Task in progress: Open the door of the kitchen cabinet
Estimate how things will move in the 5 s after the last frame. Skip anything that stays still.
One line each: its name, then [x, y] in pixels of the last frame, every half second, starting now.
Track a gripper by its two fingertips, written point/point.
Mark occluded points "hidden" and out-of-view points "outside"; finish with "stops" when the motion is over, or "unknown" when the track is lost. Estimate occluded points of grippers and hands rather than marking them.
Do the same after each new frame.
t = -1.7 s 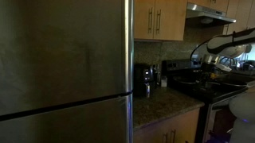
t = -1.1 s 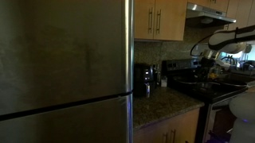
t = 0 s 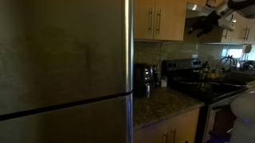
gripper: [197, 36]/[189, 33] [192, 29]/[184, 25] [177, 30]/[168, 26] [174, 28]/[166, 25] [167, 25]/[159, 22] [169, 25]/[161, 22] [161, 28]/[153, 26] [162, 27]/[153, 25] [162, 28]/[154, 25] [162, 27]/[157, 25] [159, 26]/[159, 25]

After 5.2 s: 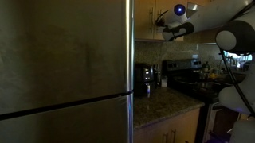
wooden cabinet door: [170, 19] [171, 19] [173, 19] [174, 19] [177, 19] [180, 19] [184, 18] [188, 18] [190, 18] [195, 18] [201, 19]
gripper: [159, 25]/[159, 25] [160, 25]/[160, 25] [164, 24]/[163, 24] [170, 24]/[170, 24] [171, 23]/[171, 23] [181, 22]/[180, 22] [187, 22]/[187, 22] [195, 21]/[195, 21] [196, 21]/[195, 21] [210, 18]/[209, 18] [238, 24]/[233, 23]

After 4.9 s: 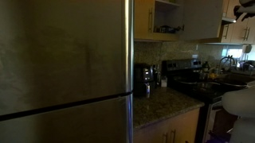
wooden cabinet door: [202, 19] [199, 19] [195, 18] [192, 18] [192, 18] [192, 18] [192, 18] [197, 18] [203, 19] [207, 19] [209, 19]
gripper: [240, 19]/[237, 19] [225, 37]/[215, 34] [207, 59]/[195, 54] [186, 62]/[175, 56] [178, 45]/[168, 42] [178, 26]/[169, 24] [185, 23]/[175, 22] [200, 20]/[188, 20] [230, 22]/[215, 21] outside/[244, 34] [230, 52]/[218, 46]

